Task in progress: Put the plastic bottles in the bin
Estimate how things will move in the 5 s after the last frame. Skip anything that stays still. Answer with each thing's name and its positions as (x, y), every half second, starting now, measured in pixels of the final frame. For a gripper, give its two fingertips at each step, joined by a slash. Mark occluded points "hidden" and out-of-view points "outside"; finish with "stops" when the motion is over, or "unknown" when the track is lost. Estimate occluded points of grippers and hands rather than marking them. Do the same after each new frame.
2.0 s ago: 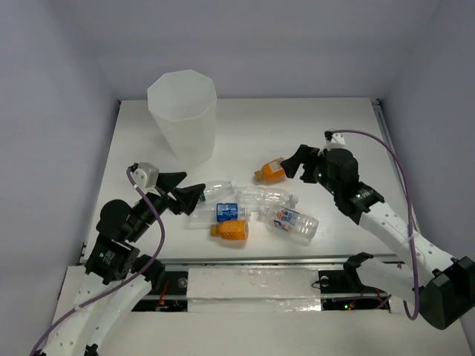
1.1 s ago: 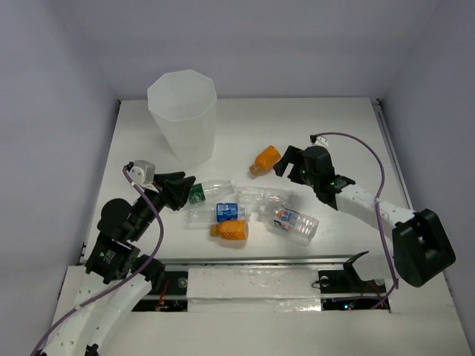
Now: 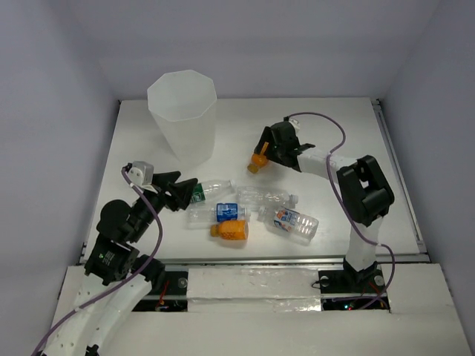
small orange bottle: (260, 157) (262, 158) (262, 147) (252, 115) (206, 73) (197, 95) hidden hidden hidden hidden hidden
small orange bottle: (231, 230) (231, 230) (231, 230) (231, 230) (231, 230) (231, 230) (231, 230) (231, 230) (231, 230) (229, 234) (225, 239)
left gripper: (180, 172)/(197, 179) (174, 176)/(191, 184) (171, 179)/(188, 189) (169, 180)/(186, 187) (167, 177)/(186, 179) (175, 173)/(196, 179) (206, 179)/(223, 193) (228, 218)/(241, 233) (229, 232)/(245, 247) (223, 233)/(246, 250) (227, 231)/(246, 247)
right gripper: (255, 152)/(268, 158) (254, 153)/(270, 159) (253, 142)/(271, 150) (244, 110)/(261, 120) (198, 69)/(216, 79) (187, 76)/(204, 87) (220, 90)/(233, 107) (268, 142)/(289, 165) (288, 157)/(309, 183) stops

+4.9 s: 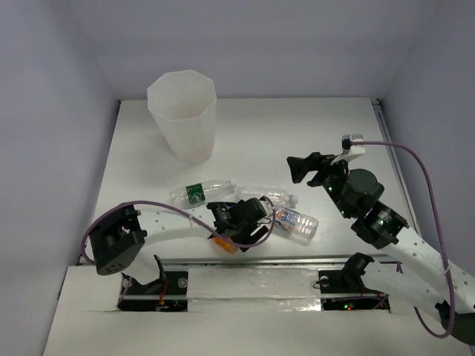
small orange bottle: (225, 240) (226, 238) (226, 235) (226, 235) (225, 237) (221, 219) (215, 124) (188, 73) (191, 106) hidden hidden
left gripper: (226, 234)/(245, 251) (235, 221)/(252, 234) (194, 179)/(220, 192) (186, 173)/(211, 182) (180, 166)/(203, 173) (176, 169)/(196, 173) (164, 174)/(177, 172) (158, 176)/(175, 173) (179, 177)/(198, 178) (197, 169)/(237, 190) (218, 209)/(240, 226)
right gripper: (287, 159)/(308, 184) (291, 161)/(308, 186) (263, 189)/(286, 203) (230, 231)/(246, 239) (215, 233)/(232, 252) (216, 218)/(234, 237) (210, 142)/(233, 149) (181, 92)/(201, 95) (179, 85)/(199, 94) (231, 111)/(254, 134) (267, 147)/(293, 172)

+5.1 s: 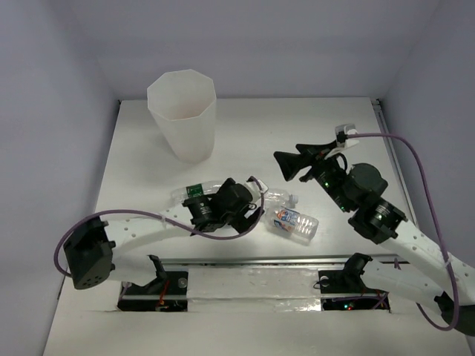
clear bottle with blue label: hidden hidden (214, 222) (219, 225) (229, 193) (193, 94) (168, 51) (179, 92) (178, 122) stops
clear bottle with blue and orange label: (290, 222) (290, 222) (290, 222) (290, 222) (290, 222) (290, 222) (290, 222) (290, 222) (290, 222) (290, 222) (286, 238)
left gripper: (222, 217)/(241, 233) (220, 215)/(238, 228) (219, 217)/(235, 231) (222, 219)/(234, 231) (221, 178)/(240, 182) (177, 89)/(202, 87) (156, 44)/(174, 45) (166, 53)/(181, 58) (154, 56)/(174, 53) (157, 87)/(178, 86) (155, 137)/(174, 145)
right gripper: (275, 154)/(301, 179) (287, 154)/(312, 182) (287, 156)/(312, 183) (286, 156)/(310, 182) (286, 162)/(306, 188) (278, 177)/(296, 197) (271, 188)/(288, 203) (265, 196)/(283, 206) (264, 207)/(281, 211) (270, 216)/(286, 216) (266, 233)/(283, 230)

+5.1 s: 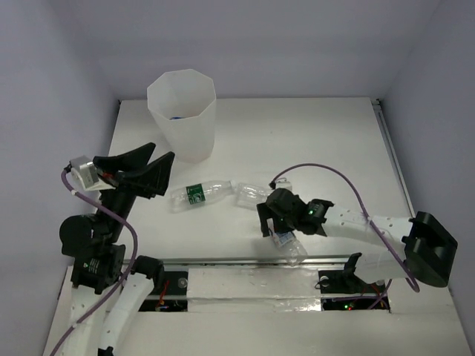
clear bottle with blue and orange label: (286, 240) (273, 237) (236, 134) (197, 67) (191, 96) (186, 117) stops
clear bottle with green label: (202, 193) (202, 193) (202, 193) (202, 193) (202, 193) (202, 193) (202, 193) (202, 194) (201, 195) (203, 174) (209, 124)
left gripper: (154, 144)/(174, 154) (163, 160)/(183, 165) (156, 166)/(178, 167) (150, 168)/(173, 168) (155, 167)/(178, 169) (179, 158)/(198, 170) (201, 166)/(214, 182) (206, 190)/(220, 199) (202, 191)/(218, 198) (198, 171)/(215, 179) (199, 120)/(219, 128)
right gripper: (265, 236)/(282, 232) (260, 234)/(278, 231) (220, 127)/(245, 141) (182, 56)/(201, 73) (177, 69)/(197, 91) (217, 104)/(239, 128) (262, 171)/(283, 192) (270, 193)/(297, 211) (268, 200)/(295, 216) (262, 202)/(285, 213) (252, 202)/(270, 203)

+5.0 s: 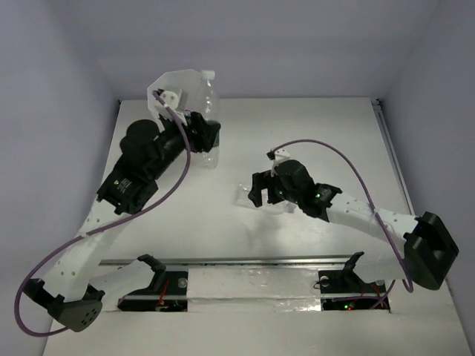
clear bottle with green label: (209, 121) (180, 58) (166, 54) (175, 72) (186, 91) stops
clear unlabelled bottle: (265, 198) (266, 198) (269, 206) (265, 197) (261, 181) (245, 138) (207, 76) (180, 80) (171, 90) (169, 93) (171, 94)
left gripper: (199, 117)/(220, 125) (172, 56)/(194, 59) (160, 45)/(177, 53) (168, 57)/(182, 64) (173, 66)/(185, 73) (148, 80)/(164, 77) (138, 148)/(149, 148) (147, 174)/(158, 173) (144, 176)/(157, 175) (141, 177)/(160, 174) (138, 177)/(165, 174)
right gripper: (252, 202)/(269, 202) (254, 207)/(268, 201) (251, 207)/(265, 199) (249, 199)/(264, 194) (248, 180)/(266, 182) (233, 135)/(258, 149) (194, 73)/(219, 94) (168, 77)/(188, 93) (163, 98)/(183, 109) (180, 100)/(202, 99) (197, 86)/(225, 71)

